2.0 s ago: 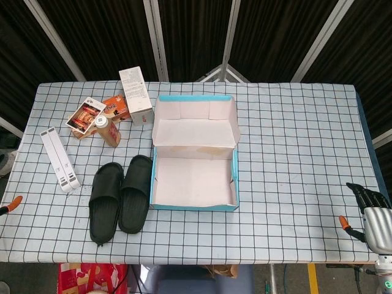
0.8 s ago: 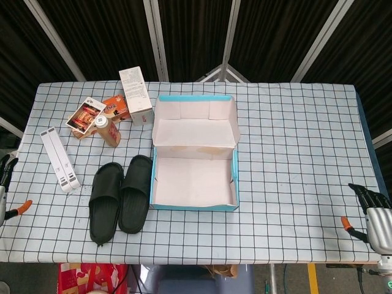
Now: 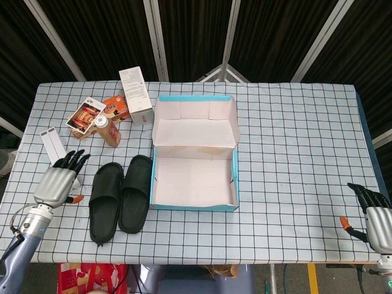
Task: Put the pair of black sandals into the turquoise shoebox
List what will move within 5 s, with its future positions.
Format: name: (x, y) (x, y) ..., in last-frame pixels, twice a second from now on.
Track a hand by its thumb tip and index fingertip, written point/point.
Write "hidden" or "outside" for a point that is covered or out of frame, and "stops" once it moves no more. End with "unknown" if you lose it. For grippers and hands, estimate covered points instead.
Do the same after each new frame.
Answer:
black sandal: (106, 203) (106, 203) (106, 203) (106, 203) (106, 203) (105, 207) (97, 204) (97, 178) (138, 157) (181, 161) (188, 159)
left robot hand: (83, 197)/(89, 156) (94, 210)/(106, 171) (107, 205)/(109, 166) (106, 203)/(104, 168) (112, 202)/(110, 170) (113, 202)/(114, 173) (102, 197)/(103, 169) (102, 173)/(110, 152) (158, 159)/(179, 147) (204, 166)/(227, 158) (210, 164)/(232, 155)
right robot hand: (342, 217)/(348, 184) (345, 217)/(352, 184) (346, 217)/(353, 184) (345, 217)/(352, 184) (345, 217)/(352, 184) (345, 217)/(352, 184) (344, 217)/(352, 184) (346, 217)/(355, 184) (349, 217)/(358, 184) stops

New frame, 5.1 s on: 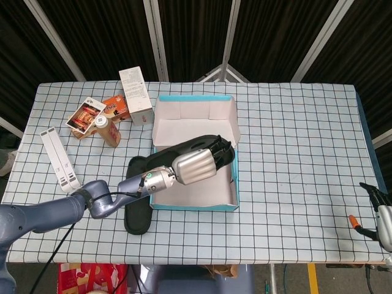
black sandal: (188, 159) (198, 162) (195, 163) (197, 164) (195, 167) stops
left robot hand: (209, 163)/(232, 154) (217, 167)/(241, 161) (215, 169)/(237, 164) (216, 170)/(236, 165) (214, 171)/(233, 167) (213, 172)/(231, 167) (212, 173)/(231, 168) (211, 174)/(231, 169) (211, 176)/(232, 169) (211, 180)/(232, 169) (193, 181)/(210, 156)
right robot hand: (351, 216)/(360, 184) (354, 216)/(364, 183) (355, 216)/(366, 183) (357, 216)/(366, 183) (357, 216)/(367, 184) (357, 216)/(367, 184) (358, 216)/(368, 184) stops

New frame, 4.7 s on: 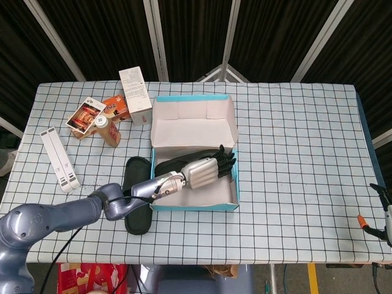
black sandal: (138, 195) (138, 195) (138, 195) (138, 195) (138, 195) (138, 195) (138, 195) (138, 197) (139, 198) (134, 192) (121, 170)
left robot hand: (210, 182)/(232, 169) (181, 180)/(195, 147) (144, 182)/(148, 140) (117, 190)/(115, 154) (124, 194)/(122, 160) (130, 193)/(127, 160) (135, 192)/(131, 161) (141, 194)/(138, 163) (143, 193)/(141, 164) (137, 189)/(137, 161) (126, 173)/(135, 149)

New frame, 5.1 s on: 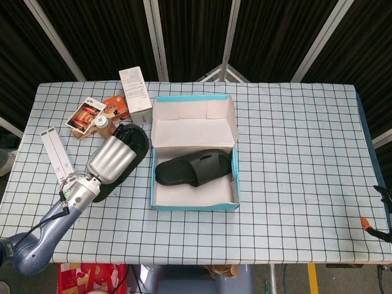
black sandal: (119, 163) (197, 151) (205, 164) (207, 172) (200, 179) (196, 185) (190, 186) (189, 190) (190, 190) stops
left robot hand: (126, 168)/(137, 146) (216, 160)/(237, 151) (225, 174)/(244, 160) (225, 180)/(243, 168) (219, 187)/(238, 175) (216, 192)/(235, 181) (211, 193)/(229, 183) (210, 197)/(229, 187) (210, 196)/(230, 190) stops
right robot hand: (362, 218)/(374, 186) (369, 219)/(385, 187) (372, 219)/(388, 187) stops

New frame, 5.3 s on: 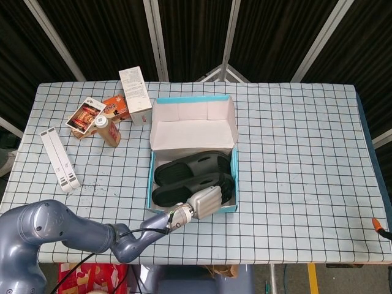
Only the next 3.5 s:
left robot hand: (211, 195)/(231, 192) (209, 196)/(229, 190) (209, 197)/(230, 189) (209, 198)/(230, 189) (209, 199)/(230, 190) (202, 205)/(224, 189) (129, 197)/(151, 160) (42, 207)/(40, 163)
right robot hand: (374, 219)/(391, 187) (372, 219)/(389, 187) (370, 220)/(387, 188) (370, 220)/(387, 188) (371, 221)/(387, 189) (370, 221)/(386, 189) (367, 219)/(377, 188) (348, 220)/(352, 189)

